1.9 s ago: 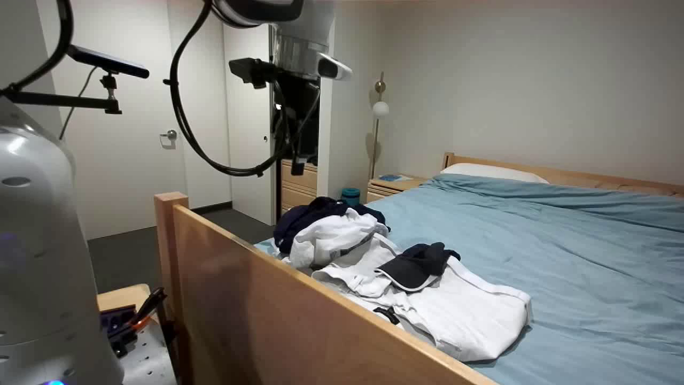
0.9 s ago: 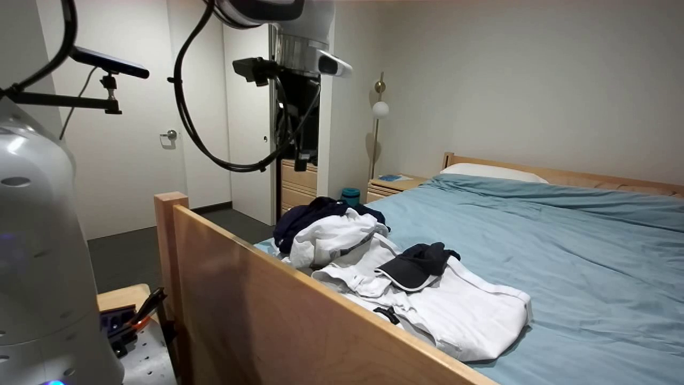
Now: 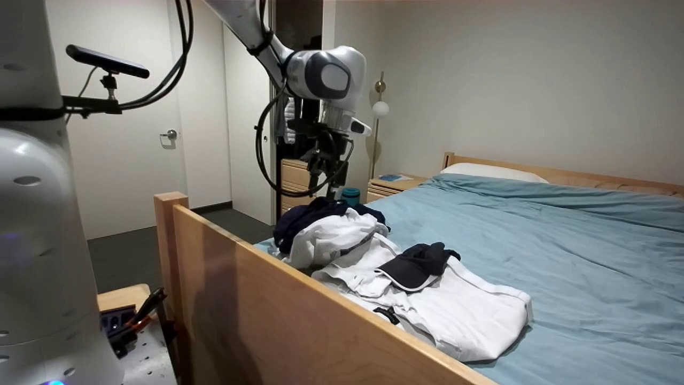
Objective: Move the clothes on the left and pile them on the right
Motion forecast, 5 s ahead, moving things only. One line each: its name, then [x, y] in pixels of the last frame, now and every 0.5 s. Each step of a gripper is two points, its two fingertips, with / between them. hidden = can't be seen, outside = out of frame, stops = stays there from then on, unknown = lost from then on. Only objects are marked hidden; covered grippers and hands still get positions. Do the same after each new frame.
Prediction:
gripper: [329, 200]/[313, 190] [325, 201]/[309, 191] [301, 191]/[284, 185] [314, 205]/[297, 200] [326, 215]/[305, 213] [327, 218]/[312, 217] [323, 219]/[320, 219] [328, 212]/[325, 212] [334, 197]/[332, 196] [325, 195]/[312, 192] [319, 201]/[298, 194]

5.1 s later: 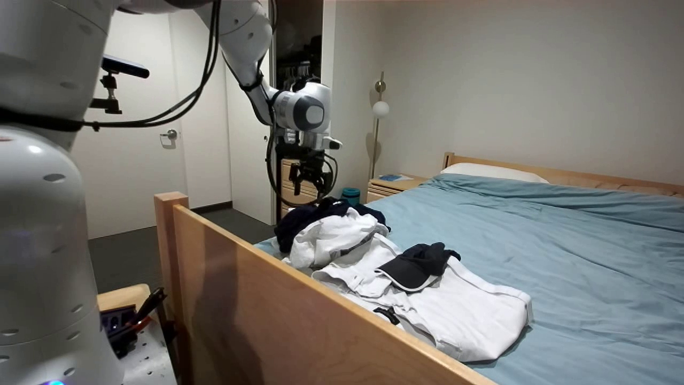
dark navy garment: [325, 221] [325, 223] [325, 226] [326, 226] [327, 225] [330, 220] [353, 214] [385, 211] [417, 207] [412, 233] [392, 254]
gripper: [318, 202]/[298, 195] [323, 218]/[304, 210] [325, 225]/[309, 219] [321, 226]/[314, 223] [319, 223]/[317, 223] [338, 208]/[336, 207] [368, 175]/[366, 175] [420, 125]/[417, 125] [446, 118]/[443, 118] [408, 156]/[406, 156] [364, 202]/[363, 201]

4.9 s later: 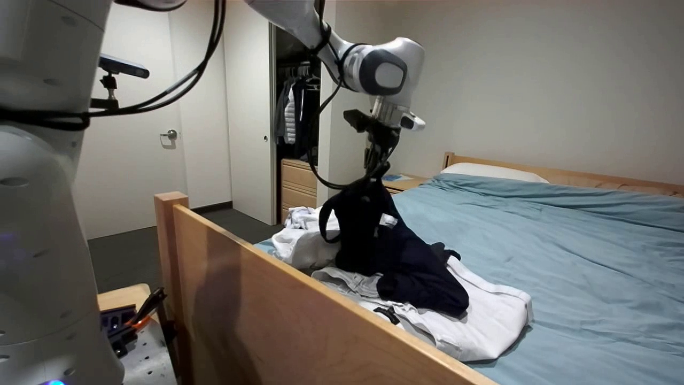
dark navy garment: [391, 250] [396, 262] [403, 263] [406, 264] [404, 273] stops
gripper: [368, 190]/[367, 189] [367, 227]/[367, 225] [400, 230]/[400, 228] [421, 214]/[421, 209] [411, 210]/[410, 195] [375, 203]/[369, 187] [325, 204]/[312, 198] [328, 222]/[314, 214] [336, 238]/[320, 230] [335, 241]/[325, 237] [332, 239]/[330, 238]

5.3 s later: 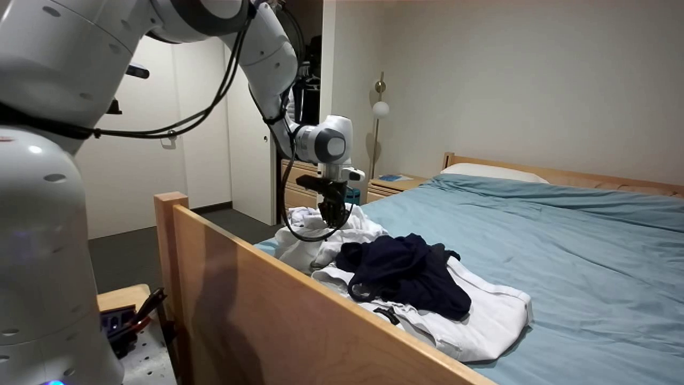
crumpled white shirt: [329, 237] [340, 219] [377, 168] [382, 139] [382, 147] [414, 160] [447, 173] [471, 214] [487, 255] [507, 283] [513, 317]
gripper: [332, 236]/[331, 235] [354, 194]/[352, 193] [383, 124]/[382, 124] [388, 93]/[387, 93] [394, 102]/[393, 102] [455, 109]/[455, 108] [463, 116]/[463, 115] [497, 153]/[497, 152] [510, 209]/[510, 208] [555, 229]/[557, 226] [588, 186]/[593, 172]

